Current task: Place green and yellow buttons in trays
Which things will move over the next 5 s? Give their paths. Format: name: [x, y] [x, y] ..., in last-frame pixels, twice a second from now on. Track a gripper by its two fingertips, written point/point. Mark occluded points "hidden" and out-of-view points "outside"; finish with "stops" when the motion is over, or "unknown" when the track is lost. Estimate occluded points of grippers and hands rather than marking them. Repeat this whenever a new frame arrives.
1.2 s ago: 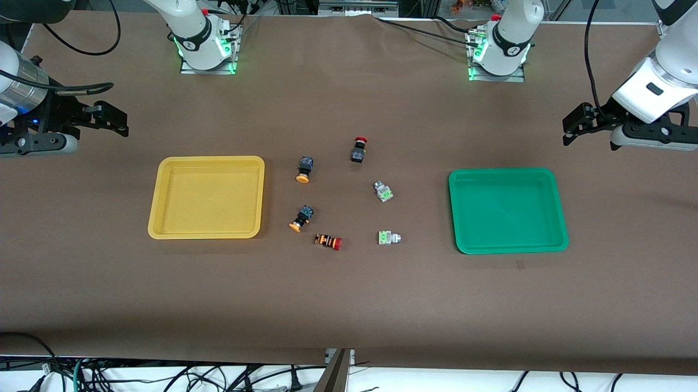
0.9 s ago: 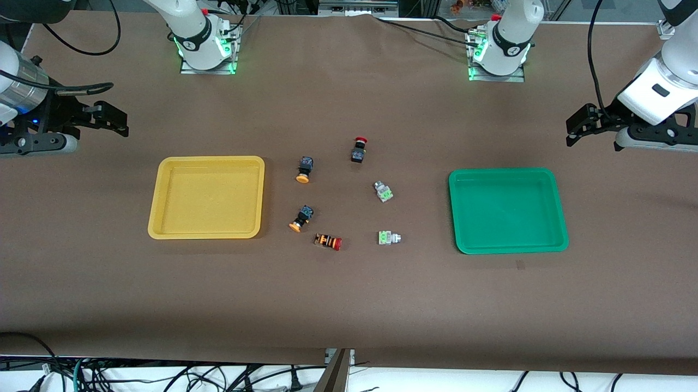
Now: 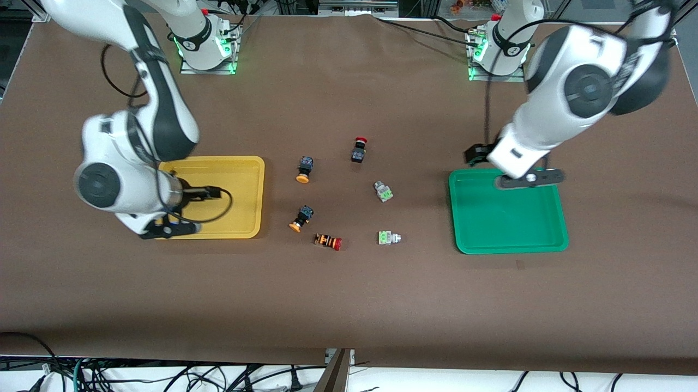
yellow push button: [301, 218] [301, 218] [301, 218] [268, 218] [235, 219] [211, 209] [195, 200] [193, 199] [193, 199] [193, 199] hidden
yellow push button: [304, 170] [304, 170] [304, 170] [304, 170] [304, 170] [304, 170] [304, 170] [304, 170] [302, 171] [281, 179] [236, 192]
green and white button: [383, 192] [383, 192] hidden hidden hidden hidden hidden hidden hidden [493, 215] [493, 215]
robot's left gripper: [471, 163]/[507, 159] [382, 179]/[412, 171] [370, 187]/[396, 179] [369, 194]/[390, 184] [386, 195]/[397, 190] [469, 211]/[483, 211] [491, 215]/[507, 218] [458, 222]/[488, 217] [417, 231]/[439, 211] [404, 257]/[408, 228] [382, 249]/[385, 222]
robot's right gripper: [183, 198]/[216, 196] [256, 210]/[283, 219] [289, 207]/[312, 220] [300, 212]/[312, 219] [244, 214]/[256, 217] [194, 199]/[206, 200] [213, 189]/[238, 192] [283, 171]/[310, 178] [305, 167]/[321, 172] [274, 178]/[286, 181] [229, 191]/[242, 193]

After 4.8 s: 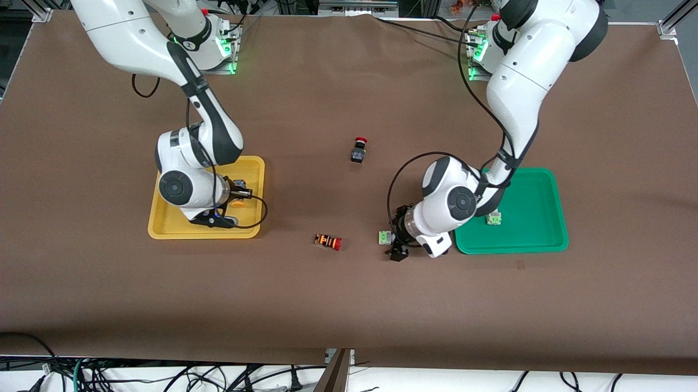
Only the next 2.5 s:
green and white button: [388, 237] [390, 237] [435, 231] [484, 222] [518, 212] [518, 212]
robot's left gripper: [387, 252]/[390, 225] [383, 244]/[385, 230] [420, 230]/[427, 219] [493, 222]/[506, 218] [516, 209]/[529, 211] [529, 223]/[565, 228]
robot's right gripper: [233, 191]/[245, 192] [204, 199]/[231, 201] [129, 152]/[167, 155] [100, 141]/[144, 138] [77, 141]/[122, 139] [77, 141]/[122, 139]

